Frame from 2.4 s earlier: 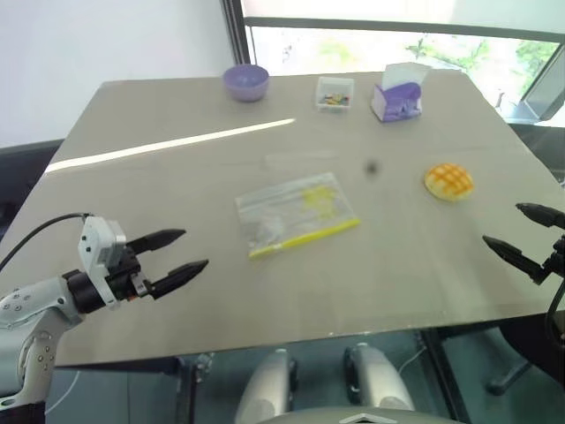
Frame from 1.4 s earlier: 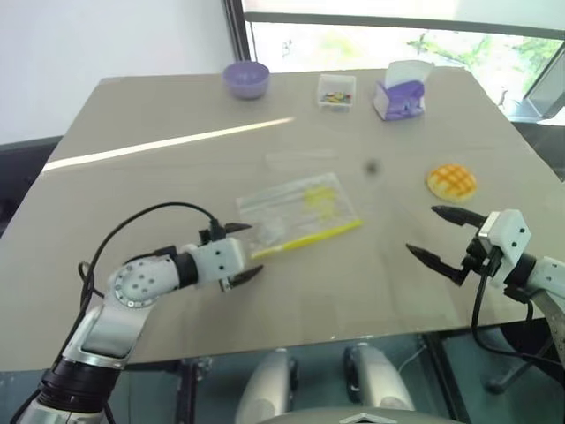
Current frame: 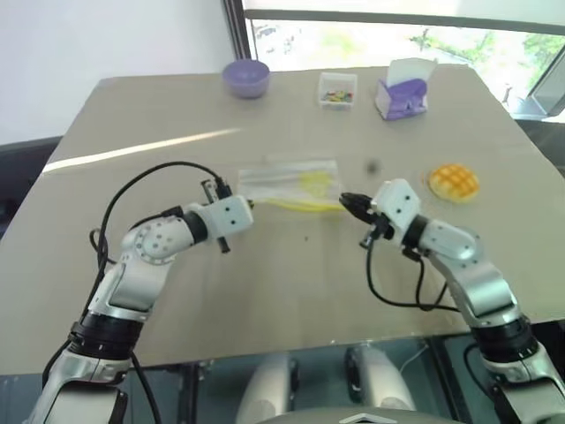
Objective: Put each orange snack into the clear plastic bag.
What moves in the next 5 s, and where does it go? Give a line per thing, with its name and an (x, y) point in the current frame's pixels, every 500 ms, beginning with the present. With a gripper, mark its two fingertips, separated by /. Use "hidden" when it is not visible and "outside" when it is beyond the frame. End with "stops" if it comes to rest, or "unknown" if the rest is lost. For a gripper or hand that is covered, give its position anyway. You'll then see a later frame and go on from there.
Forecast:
clear plastic bag with yellow zip: (290, 185) (296, 183) (301, 183) (298, 183) (297, 182) (301, 181) (304, 178) (306, 174) (307, 172) (309, 172) (313, 172)
round orange bun: (451, 181) (451, 181) (451, 181) (451, 181) (451, 181) (451, 181) (451, 181) (449, 180) (447, 176) (428, 162) (374, 168)
left gripper: (251, 202)/(253, 205) (257, 197)/(260, 199) (264, 194)/(267, 197) (273, 196)/(275, 199) (281, 197)/(283, 200) (281, 196)/(283, 198) (277, 194)/(279, 196) (273, 191)/(276, 194) (272, 190)/(275, 193) (274, 189)/(276, 192) (277, 186)/(279, 189)
right gripper: (341, 193)/(339, 200) (323, 191)/(320, 196) (309, 192)/(307, 196) (308, 185)/(306, 189) (314, 188)/(312, 193) (325, 175)/(314, 197) (338, 162)/(320, 195) (393, 163)/(369, 185) (453, 167)/(423, 178) (443, 161)/(418, 169) (390, 169)/(371, 180)

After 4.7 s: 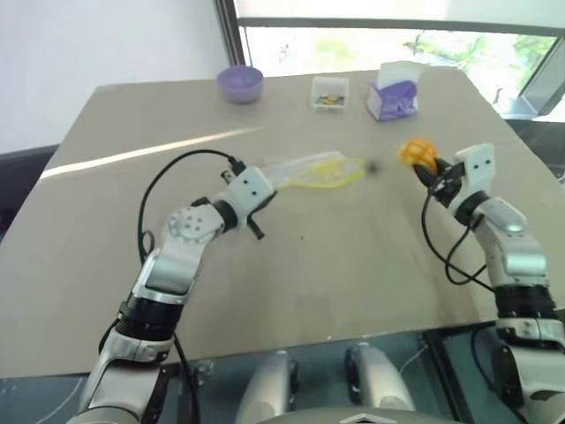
clear plastic bag with yellow zip: (310, 172) (314, 172) (307, 175) (308, 178) (309, 182) (310, 187) (312, 194) (322, 194) stops
round orange bun: (418, 155) (345, 177) (333, 179) (335, 181) (335, 182) (332, 184) (324, 193) stops
left gripper: (275, 189)/(277, 192) (279, 184)/(281, 186) (290, 190)/(291, 193) (290, 195)/(292, 199) (293, 202)/(294, 206) (295, 208)/(297, 212) (293, 205)/(295, 208) (284, 193)/(287, 197) stops
right gripper: (435, 158)/(413, 164) (360, 176)/(343, 190) (348, 178)/(334, 193) (349, 180)/(334, 194) (347, 181)/(333, 193) (344, 183)/(329, 194) (340, 186)/(324, 198) (359, 178)/(347, 200) (371, 185)/(360, 223) (368, 189)/(359, 221) (365, 196)/(361, 209)

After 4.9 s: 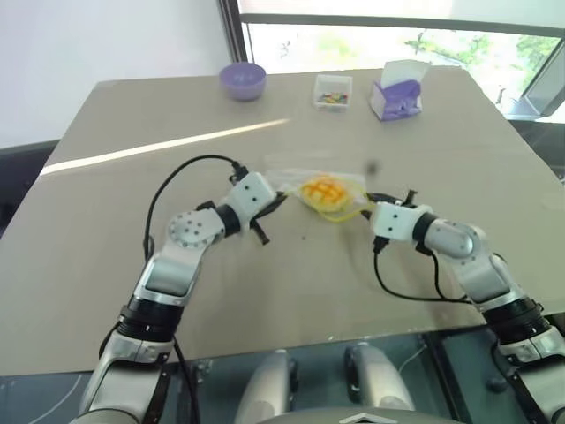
clear plastic bag with yellow zip: (321, 193) (326, 183) (340, 150) (353, 115) (355, 137) (345, 182) (339, 195) stops
round orange bun: (325, 193) (330, 183) (344, 153) (359, 121) (362, 142) (352, 180) (344, 192) stops
left gripper: (285, 193)/(288, 195) (285, 177)/(287, 180) (290, 134)/(292, 138) (300, 94)/(302, 98) (306, 118)/(308, 121) (307, 191)/(309, 195) (303, 197)/(304, 201) (312, 201)/(313, 204) (312, 190)/(313, 194) stops
right gripper: (365, 194)/(361, 211) (371, 183)/(370, 188) (393, 133)/(392, 138) (414, 81)/(412, 88) (410, 110)/(409, 116) (402, 192)/(397, 202) (389, 202)/(379, 225) (341, 195)/(336, 222) (336, 188)/(332, 213) (310, 174)/(308, 201) (319, 185)/(318, 198)

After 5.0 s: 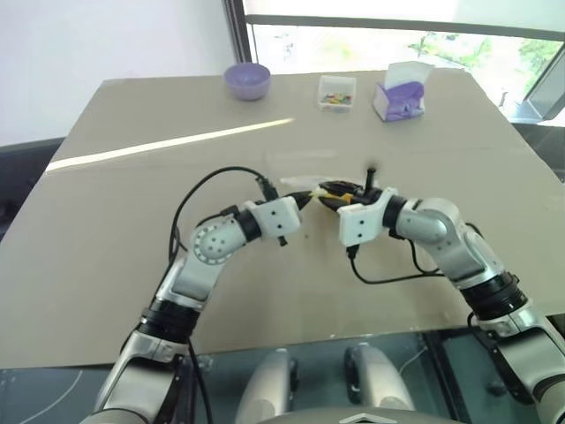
left gripper: (312, 192)/(313, 195) (312, 192)/(313, 195) (311, 193)/(312, 196) (312, 193)/(313, 196) (313, 193)/(314, 195) (311, 193)/(312, 197) (311, 195)/(312, 199) (310, 198)/(311, 202) (306, 201)/(307, 205) (303, 204)/(304, 208) (298, 199)/(300, 202)
right gripper: (319, 185)/(318, 198) (319, 185)/(319, 199) (320, 190)/(320, 202) (320, 190)/(320, 202) (320, 190)/(319, 200) (321, 192)/(321, 197) (330, 196)/(330, 200) (339, 199)/(339, 203) (358, 199)/(358, 204) (376, 201)/(376, 206) (379, 203)/(377, 214)

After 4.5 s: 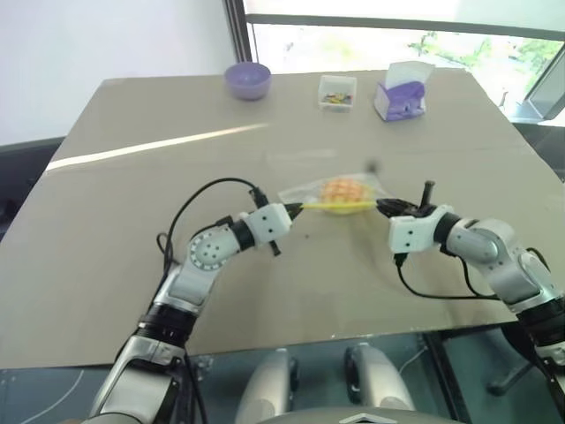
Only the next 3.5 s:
clear plastic bag with yellow zip: (338, 194) (336, 194) (333, 193) (334, 190) (339, 183) (341, 164) (342, 163) (334, 199)
round orange bun: (344, 195) (342, 194) (339, 194) (339, 191) (340, 183) (346, 172) (345, 161) (338, 191)
left gripper: (303, 204)/(304, 208) (298, 199)/(300, 202) (294, 194)/(296, 197) (292, 187)/(294, 191) (291, 177)/(293, 181) (291, 145)/(293, 148) (294, 166)/(298, 175) (291, 208)/(299, 226)
right gripper: (376, 201)/(376, 206) (379, 203)/(377, 214) (381, 204)/(378, 221) (384, 196)/(380, 212) (391, 177)/(388, 184) (398, 140)/(397, 144) (402, 158)/(396, 171) (405, 196)/(392, 221)

